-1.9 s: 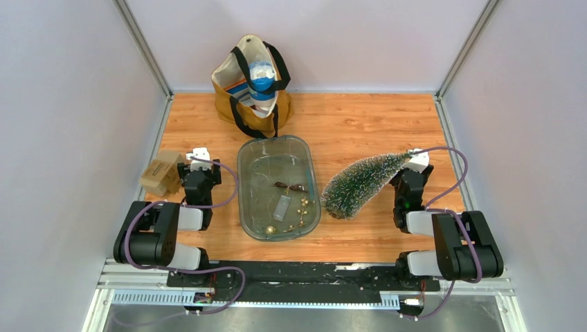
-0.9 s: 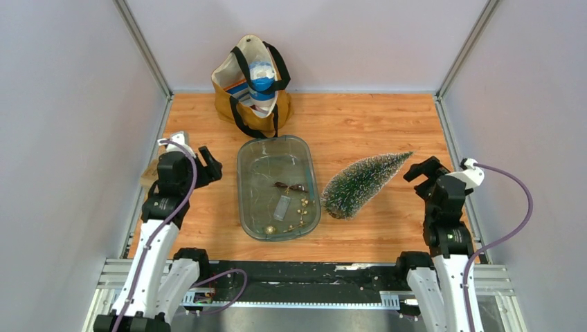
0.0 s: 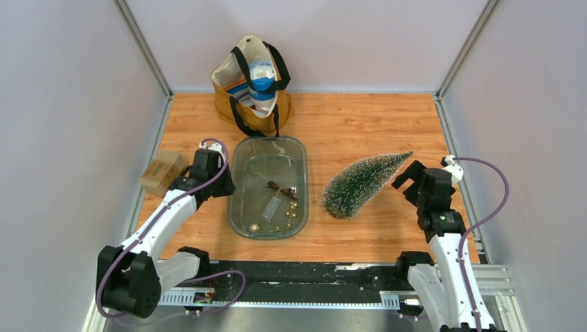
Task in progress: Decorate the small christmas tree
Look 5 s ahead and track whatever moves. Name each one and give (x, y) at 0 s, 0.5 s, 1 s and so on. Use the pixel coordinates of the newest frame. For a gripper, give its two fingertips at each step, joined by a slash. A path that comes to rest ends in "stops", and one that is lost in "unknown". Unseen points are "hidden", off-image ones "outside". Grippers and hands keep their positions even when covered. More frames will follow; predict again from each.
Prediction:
clear plastic tray: (268, 187) (254, 177) (250, 179) stops
small frosted christmas tree: (360, 184) (360, 184) (360, 184) (360, 184) (360, 184) (360, 184) (359, 182) (352, 177) (342, 167) (337, 159) (338, 158)
wire string lights with clear battery box: (271, 208) (260, 197) (255, 199) stops
brown pine cone ornament: (272, 185) (260, 176) (257, 178) (257, 178) (257, 178) (257, 178) (257, 178) (257, 178) (257, 178) (257, 178) hidden
brown pine cone ornament: (289, 192) (274, 183) stops
gold ball ornament: (254, 227) (241, 216) (236, 217) stops
small gold beads: (290, 216) (275, 206) (271, 206) stops
robot's left gripper: (231, 189)/(234, 188) (217, 177)/(220, 177) (206, 177)/(216, 177) (193, 164)/(217, 161) (221, 164)/(243, 164) (226, 165)/(246, 165) (228, 166)/(248, 165) (229, 166)/(249, 165) (231, 166)/(250, 166) (232, 167)/(251, 166) (233, 171)/(252, 171)
robot's right gripper: (398, 177)/(421, 194) (394, 177)/(415, 193) (388, 178)/(410, 193) (383, 192)/(400, 208) (362, 221)/(369, 229) (348, 219)/(353, 225) (344, 213)/(349, 220) (339, 207)/(343, 214) (331, 196)/(334, 203) (333, 188)/(339, 199) (355, 195)/(361, 208)

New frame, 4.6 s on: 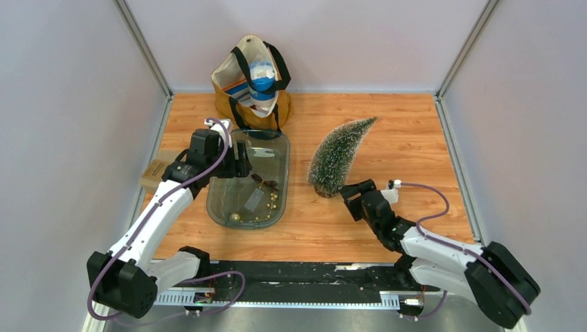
wire string lights with clear battery box: (254, 200) (254, 200) (254, 200) (254, 200) (249, 186) (239, 144) (240, 156) (236, 165) (234, 162) (220, 160) (216, 163)
robot's left gripper: (232, 167)/(252, 167) (233, 173)/(251, 174) (245, 190)/(259, 193) (248, 197)/(261, 201) (249, 192)/(255, 194) (228, 110)/(237, 113) (241, 149)/(249, 152) (245, 161)/(251, 166) (234, 154)/(241, 157) (222, 151)/(230, 154) (217, 155)/(225, 157)
robot's right gripper: (339, 186)/(345, 199) (361, 196)/(367, 209) (377, 195)/(385, 208) (378, 197)/(387, 210) (381, 194)/(390, 206) (405, 174)/(414, 184) (359, 162)/(371, 159) (328, 175)/(339, 165) (267, 200)/(283, 188) (239, 196)/(255, 186) (236, 189)/(251, 180)

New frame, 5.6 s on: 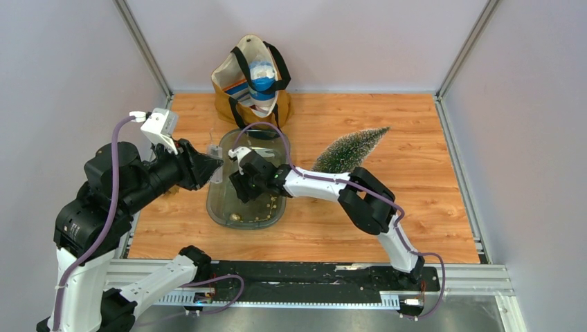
wire string lights with clear battery box: (215, 163) (211, 165) (207, 167) (225, 160) (263, 147) (278, 147) (284, 157) (291, 170) (298, 183) (305, 198) (314, 208)
robot's left gripper: (215, 156)/(223, 158) (213, 157)/(221, 159) (202, 160)/(210, 162) (226, 150)/(233, 155) (269, 139)/(276, 142) (282, 142)/(288, 144) (285, 156)/(292, 157) (289, 163)/(295, 164) (297, 178)/(303, 178) (305, 196)/(311, 197) (313, 204)/(319, 205)
robot's right gripper: (240, 194)/(250, 187) (247, 191)/(247, 191) (251, 142)/(251, 142) (315, 49)/(315, 49) (414, 54)/(414, 54) (440, 112)/(440, 112) (430, 155)/(430, 155) (422, 175)/(422, 175) (420, 190)/(420, 190) (409, 199)/(409, 199) (395, 213)/(395, 213)

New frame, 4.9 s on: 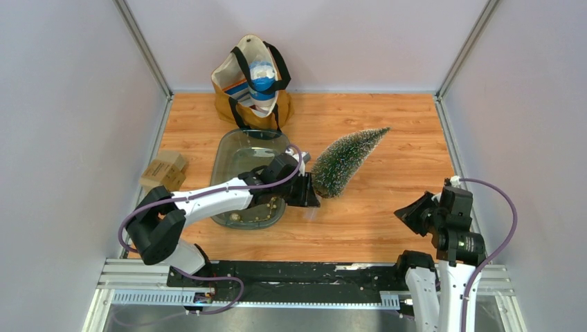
robot's left gripper: (312, 204)/(319, 205) (313, 209)/(323, 209) (303, 210)/(314, 212) (304, 208)/(315, 213) (341, 226)/(352, 237) (341, 225)/(355, 234) (349, 229)/(350, 230) (348, 234)/(348, 234) (322, 254)/(322, 254) (292, 259)/(292, 259) (268, 254)/(268, 254)
robot's right gripper: (397, 212)/(397, 212) (389, 222)/(389, 222) (389, 219)/(389, 219) (387, 219)/(387, 219) (381, 220)/(381, 220) (379, 221)/(379, 221) (379, 221)/(379, 221) (382, 222)/(382, 222) (386, 232)/(386, 232) (371, 243)/(371, 243) (369, 237)/(377, 245)

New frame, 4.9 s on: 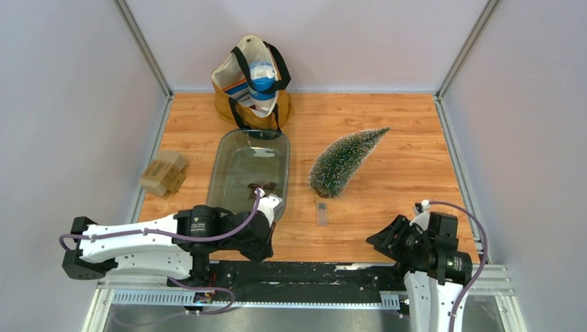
robot's left gripper: (272, 254)/(272, 254) (253, 254)/(253, 254) (251, 245)/(251, 245) (250, 201)/(250, 201) (235, 175)/(235, 175) (249, 155)/(249, 155) (279, 121)/(279, 121) (301, 116)/(301, 116) (322, 111)/(322, 111) (334, 112)/(334, 112) (340, 115)/(340, 115)
robot's right gripper: (368, 240)/(375, 246) (371, 208)/(380, 218) (357, 211)/(368, 220) (359, 208)/(371, 217) (360, 205)/(371, 214) (364, 195)/(375, 203) (374, 182)/(385, 190) (378, 154)/(387, 163) (370, 124)/(379, 136) (362, 113)/(369, 127) (354, 110)/(360, 124)

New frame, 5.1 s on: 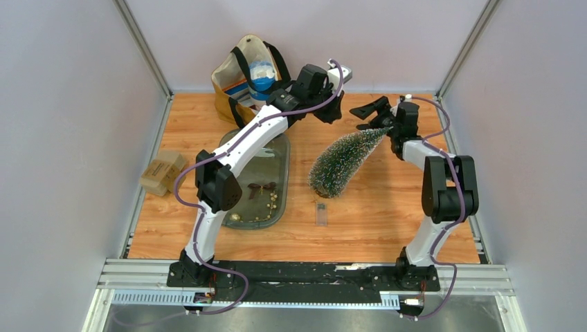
robot's left gripper: (340, 116)/(340, 116) (341, 117)/(341, 117) (338, 116)/(342, 119) (314, 112)/(330, 120) (291, 120)/(310, 128) (274, 135)/(293, 142) (268, 148)/(287, 154) (274, 156)/(293, 163) (284, 166)/(302, 174) (288, 173)/(306, 179) (291, 184)/(308, 189)
robot's right gripper: (352, 109)/(358, 124) (349, 111)/(349, 112) (365, 109)/(365, 109) (427, 127)/(427, 127) (431, 150)/(431, 150) (424, 184)/(424, 184) (397, 203)/(397, 203) (380, 217)/(380, 217) (372, 229)/(372, 229) (368, 239)/(368, 239) (368, 243)/(368, 243)

